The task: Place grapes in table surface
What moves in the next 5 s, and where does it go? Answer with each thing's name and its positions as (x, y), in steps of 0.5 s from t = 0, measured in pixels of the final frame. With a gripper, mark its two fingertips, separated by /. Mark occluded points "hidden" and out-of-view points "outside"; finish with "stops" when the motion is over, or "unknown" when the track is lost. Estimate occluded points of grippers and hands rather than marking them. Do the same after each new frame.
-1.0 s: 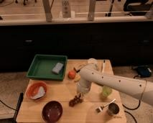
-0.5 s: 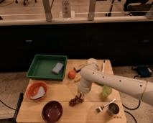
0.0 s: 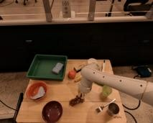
bunch of dark red grapes: (77, 101) (77, 101) (78, 99) (78, 97) stops
robot's right gripper: (81, 98)/(79, 97) (83, 100)/(78, 96) (88, 101)/(74, 92) (88, 98)/(74, 89) (88, 97)/(73, 90) stops

